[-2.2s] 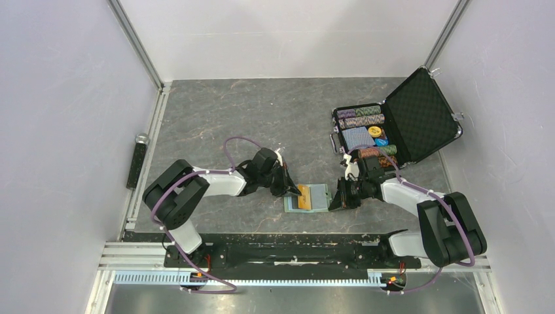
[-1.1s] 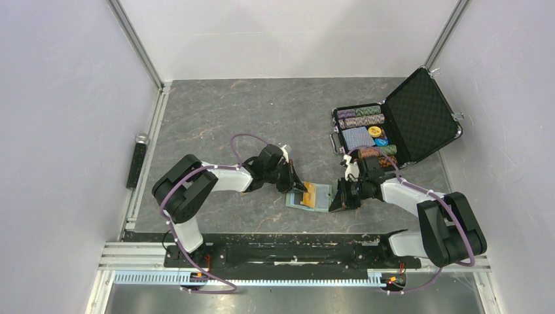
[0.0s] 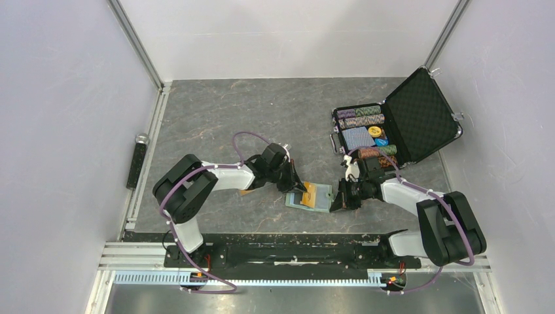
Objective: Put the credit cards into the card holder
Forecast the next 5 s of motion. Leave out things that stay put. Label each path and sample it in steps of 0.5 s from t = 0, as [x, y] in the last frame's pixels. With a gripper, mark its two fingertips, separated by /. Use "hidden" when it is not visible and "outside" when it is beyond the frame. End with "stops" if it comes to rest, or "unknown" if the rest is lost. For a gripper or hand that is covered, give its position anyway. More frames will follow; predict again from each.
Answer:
orange credit card: [309, 194] [310, 195] [310, 195] [311, 196] [312, 197] [312, 197] [315, 198] [320, 198] stops
orange card in clear sleeve: [245, 186] [245, 186] [245, 186] [245, 186] [245, 186] [245, 186] [245, 186] [245, 185] [243, 183] [232, 181] [230, 180]
robot's left gripper: [306, 190]/[306, 190] [306, 191]/[306, 191] [309, 191]/[309, 191] [307, 192]/[307, 192] [309, 193]/[309, 193] [301, 196]/[311, 197] [305, 196]/[316, 197] [313, 197]/[325, 199] [285, 185]/[297, 185] [263, 170]/[276, 168] [284, 188]/[296, 185]
robot's right gripper: [330, 210]/[330, 210] [329, 211]/[329, 211] [328, 212]/[328, 212] [329, 212]/[329, 212] [329, 213]/[329, 213] [330, 212]/[330, 212] [330, 212]/[330, 212] [330, 211]/[330, 211] [327, 201]/[336, 201] [326, 186]/[336, 185] [317, 192]/[325, 192]

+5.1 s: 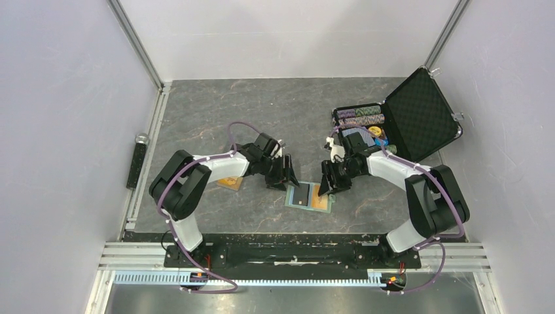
green card holder: [309, 196] [311, 196] [313, 197] [316, 198] [308, 195] [291, 189] stops
orange credit card: [320, 197] [321, 198] [322, 199] [320, 200] [310, 198] [293, 190] hidden hidden hidden hidden hidden
robot's left gripper: [286, 189]/[298, 186] [291, 189]/[303, 186] [294, 189]/[302, 186] [304, 188]/[310, 186] [298, 184]/[298, 184] [282, 176]/[282, 176] [297, 193]/[307, 195] [298, 196]/[307, 196] [299, 187]/[305, 187] [299, 188]/[304, 188] [301, 189]/[301, 189]
robot's right gripper: [319, 194]/[327, 193] [329, 201]/[335, 200] [329, 201]/[334, 200] [328, 201]/[333, 200] [320, 201]/[325, 201] [308, 197]/[314, 198] [311, 185]/[316, 187] [300, 176]/[301, 176] [305, 187]/[305, 187] stops

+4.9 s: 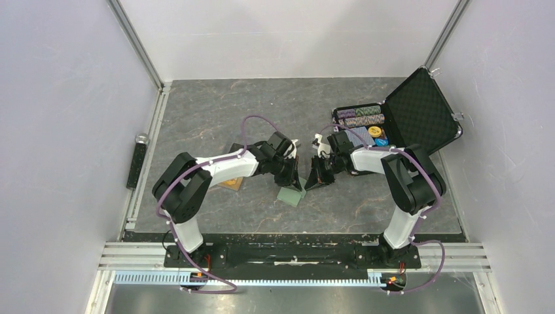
robot's left gripper: [301, 189]/[301, 189] [298, 185]/[298, 185] [295, 189]/[295, 189] [293, 188]/[293, 188] [292, 188]/[292, 188] [290, 187]/[290, 187] [288, 188]/[288, 188] [287, 188]/[287, 188] [288, 188]/[288, 188] [285, 186]/[295, 186] [286, 172]/[301, 170]
robot's right gripper: [305, 188]/[306, 188] [306, 189]/[307, 189] [302, 178]/[303, 178] [298, 179]/[298, 179] [298, 179]/[298, 180] [297, 180]/[298, 180] [297, 180]/[298, 180] [293, 184]/[293, 184] [294, 190]/[294, 190] [296, 191]/[296, 191] [294, 173]/[300, 172]

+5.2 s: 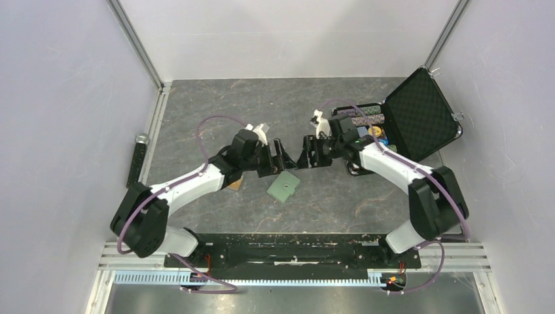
robot's left gripper: [281, 170]/[297, 165] [264, 153]/[275, 145] [247, 142]/[261, 134] [228, 127]/[250, 126] [216, 134]/[241, 135] [202, 154]/[227, 150] [208, 152]/[233, 152] [206, 154]/[230, 154] [195, 161]/[218, 161] [200, 147]/[222, 149] [199, 150]/[220, 151]
robot's right gripper: [296, 167]/[306, 166] [309, 153]/[326, 153] [321, 146]/[342, 146] [333, 139]/[357, 139] [323, 130]/[345, 130] [311, 128]/[329, 131] [328, 135]/[350, 135] [363, 166]/[388, 168] [374, 157]/[400, 159] [369, 148]/[395, 148] [365, 151]/[391, 148]

